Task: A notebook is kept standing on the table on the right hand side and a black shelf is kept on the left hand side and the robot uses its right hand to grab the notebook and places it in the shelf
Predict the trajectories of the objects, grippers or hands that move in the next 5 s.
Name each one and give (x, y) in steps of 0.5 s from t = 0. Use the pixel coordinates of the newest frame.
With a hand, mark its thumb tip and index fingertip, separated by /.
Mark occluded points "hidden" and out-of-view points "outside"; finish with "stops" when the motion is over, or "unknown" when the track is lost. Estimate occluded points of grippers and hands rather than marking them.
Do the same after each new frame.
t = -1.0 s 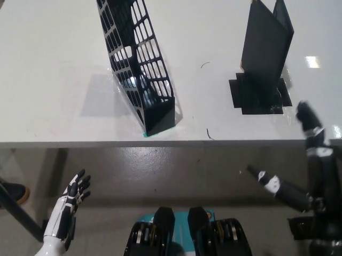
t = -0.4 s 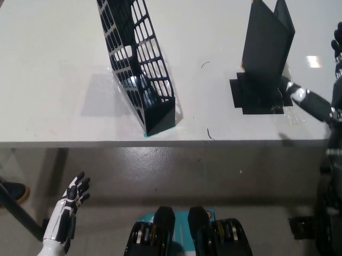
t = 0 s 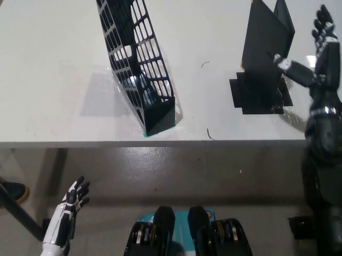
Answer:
black notebook: (267, 45) (263, 45) (262, 47) (273, 21) (274, 7) hidden hidden (154, 0) (148, 2) (146, 24) (144, 58)
left robot hand: (74, 190)/(83, 177) (74, 192)/(83, 179) (74, 193)/(83, 179) (74, 192)/(84, 178) (74, 191)/(84, 178) (75, 190)/(84, 176) (76, 187)/(86, 173) (78, 185)/(88, 171) (80, 184)/(91, 169) (82, 183)/(92, 169) (83, 180)/(93, 166)
right robot hand: (268, 53)/(323, 5) (237, 51)/(279, 17) (267, 32)/(289, 28) (275, 9)/(299, 8) (271, 0)/(300, 0) outside outside (151, 0)/(170, 0) (146, 0)/(165, 0) (141, 8)/(157, 0) (122, 17)/(144, 10)

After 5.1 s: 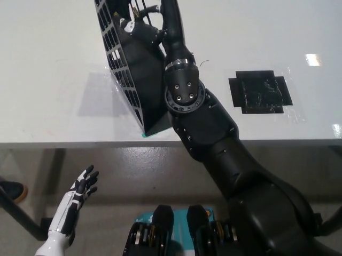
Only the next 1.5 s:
right robot hand: (118, 19)/(141, 12) (128, 0)/(155, 0) (197, 0)/(235, 0) (256, 68)/(321, 20)

